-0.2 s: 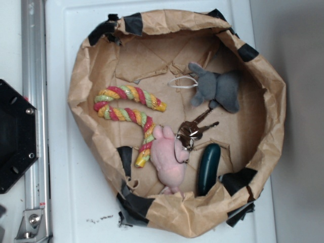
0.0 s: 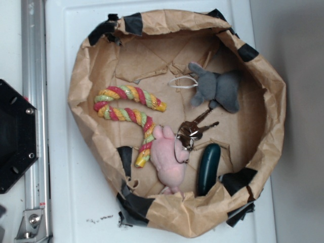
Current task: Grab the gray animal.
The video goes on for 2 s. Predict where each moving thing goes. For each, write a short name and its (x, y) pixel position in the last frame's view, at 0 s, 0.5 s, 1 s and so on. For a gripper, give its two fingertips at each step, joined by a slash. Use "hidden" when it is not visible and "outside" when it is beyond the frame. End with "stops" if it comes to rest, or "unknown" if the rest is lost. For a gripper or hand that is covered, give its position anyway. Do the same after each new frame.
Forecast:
black robot gripper: outside outside (141, 54)/(132, 120) (195, 57)/(188, 118) (213, 60)/(207, 115)

